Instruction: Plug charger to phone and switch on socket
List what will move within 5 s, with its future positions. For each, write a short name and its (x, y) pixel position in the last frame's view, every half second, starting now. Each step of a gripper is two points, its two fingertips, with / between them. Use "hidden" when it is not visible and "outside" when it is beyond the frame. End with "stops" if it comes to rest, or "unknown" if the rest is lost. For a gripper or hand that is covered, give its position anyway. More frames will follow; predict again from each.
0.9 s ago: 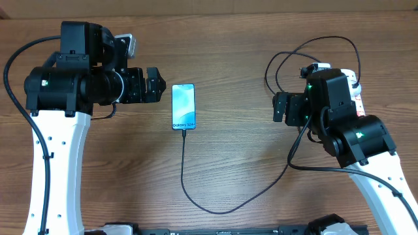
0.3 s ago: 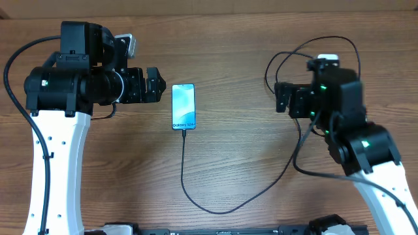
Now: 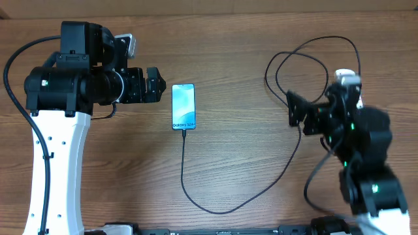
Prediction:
robot's left gripper: (130, 89)/(164, 86) (130, 89)/(164, 86) (130, 89)/(164, 86) (130, 89)/(164, 86) (130, 89)/(164, 86) (130, 89)/(164, 86) (122, 87)/(159, 86) (111, 105)/(149, 107) (118, 114)/(154, 121) (120, 124)/(157, 133) (117, 129)/(154, 135)
robot's right gripper: (289, 95)/(325, 91) (289, 125)/(323, 117) (287, 133)/(321, 124) (285, 136)/(318, 127) (283, 138)/(315, 129) stops

